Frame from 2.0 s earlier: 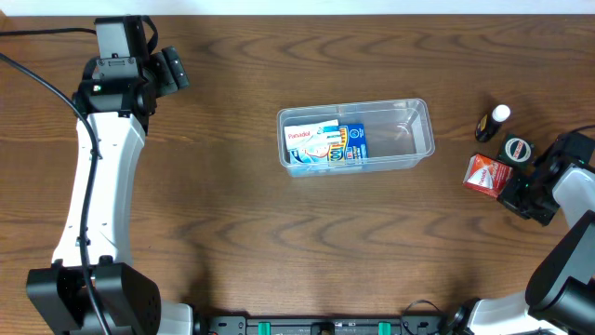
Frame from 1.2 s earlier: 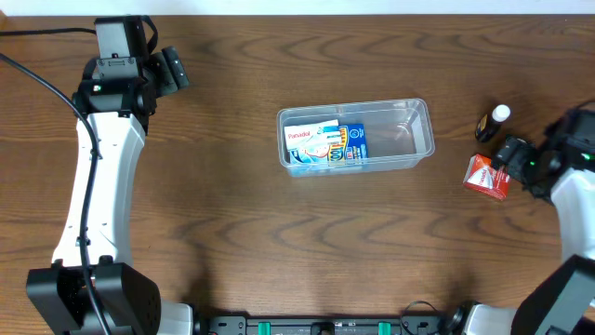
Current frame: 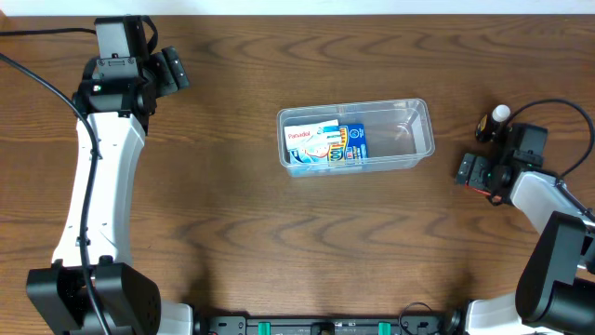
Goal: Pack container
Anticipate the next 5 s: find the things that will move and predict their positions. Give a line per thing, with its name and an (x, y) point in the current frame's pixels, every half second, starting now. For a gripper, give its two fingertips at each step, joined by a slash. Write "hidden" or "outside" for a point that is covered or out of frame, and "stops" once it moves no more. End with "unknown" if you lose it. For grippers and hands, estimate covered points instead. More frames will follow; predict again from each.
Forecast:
red medicine box: (487, 177) (490, 174) (489, 161) (460, 146) (413, 136) (385, 130) hidden (388, 140) stops
robot's right gripper: (464, 170)/(505, 183) (467, 173)/(501, 183) (481, 161)/(516, 172) (437, 142)/(471, 144) (370, 125)/(404, 119) (372, 136)/(405, 131) (370, 137)/(414, 130) (390, 122)/(395, 121) (395, 128)/(395, 128) (389, 137)/(389, 137) (389, 138)/(389, 138)

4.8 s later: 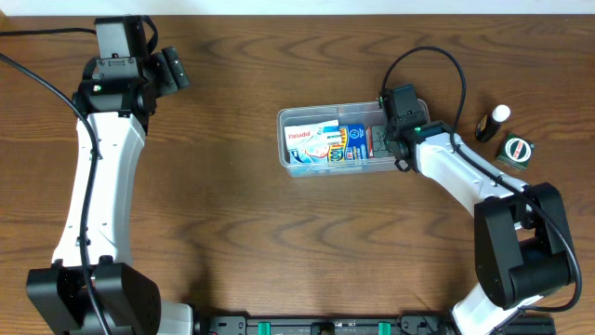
robot's right gripper: (389, 138)/(389, 138) (389, 138)/(389, 138) (391, 141)/(391, 141) (416, 128)/(416, 128) (403, 140)/(403, 140) (399, 155)/(399, 155) (396, 162)/(396, 162) (393, 161)/(393, 161) (393, 150)/(393, 150) (396, 150)/(396, 150) (387, 163)/(387, 163)

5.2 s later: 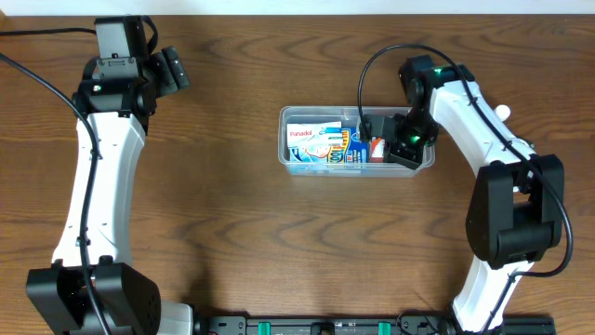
robot's right gripper: (387, 165)/(387, 165) (389, 168)/(389, 168) (393, 156)/(393, 156) (385, 165)/(385, 165) (390, 134)/(395, 129) (475, 111)/(527, 116) (507, 129)/(554, 144) (499, 135)/(543, 149) (494, 145)/(536, 159) (494, 149)/(534, 163) (507, 154)/(527, 162)

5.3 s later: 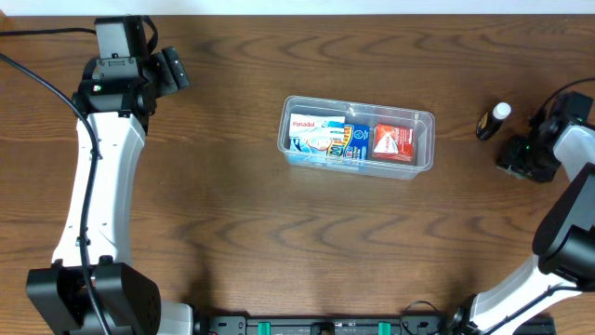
dark green box with white ring: (516, 157) (500, 139) (426, 103) (379, 111) (366, 115) (358, 118) (356, 122) (357, 128) (355, 128) (353, 127) (349, 127)
robot's right gripper: (503, 163)/(522, 172) (492, 140)/(514, 147) (412, 109)/(436, 108) (369, 124)/(390, 121) (359, 126)/(380, 124) (350, 131)/(371, 128) (348, 135)/(369, 133) (348, 142)/(369, 142) (346, 137)/(368, 139) (343, 139)/(364, 140) (340, 136)/(361, 137)

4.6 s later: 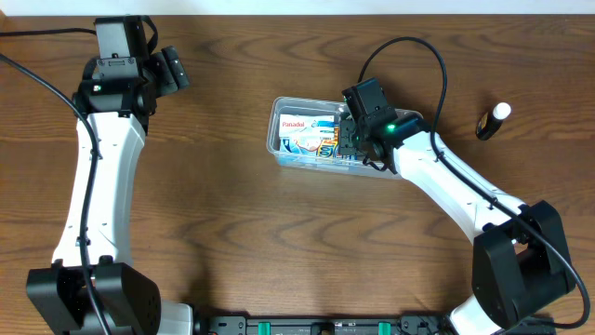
dark green box with white ring: (352, 127) (349, 127) (350, 130) (348, 135) (348, 138) (348, 140) (348, 140) (349, 134) stops
robot's right gripper: (343, 138)/(364, 139) (338, 138)/(360, 139) (340, 140)/(361, 141) (337, 139)/(366, 141) (342, 143)/(367, 143) (375, 156)/(375, 156) (371, 172)/(371, 172) (376, 167)/(376, 167) (362, 140)/(362, 140) (381, 131)/(381, 131) (366, 145)/(366, 145)

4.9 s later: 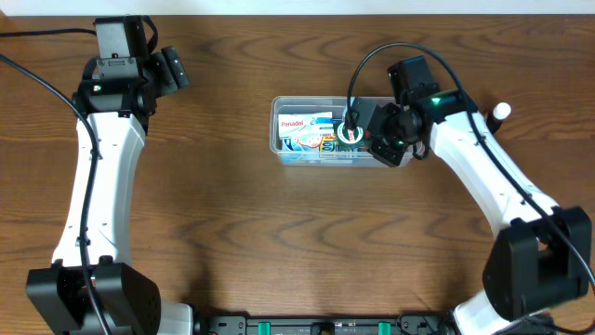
robot's right gripper: (368, 145)/(368, 145) (363, 148)/(363, 148) (360, 146)/(360, 146) (358, 148)/(358, 148) (360, 139)/(360, 139) (373, 94)/(383, 86) (500, 79)/(543, 80) (495, 106)/(541, 113) (485, 107)/(515, 113) (486, 111)/(505, 115) (489, 112)/(503, 114)

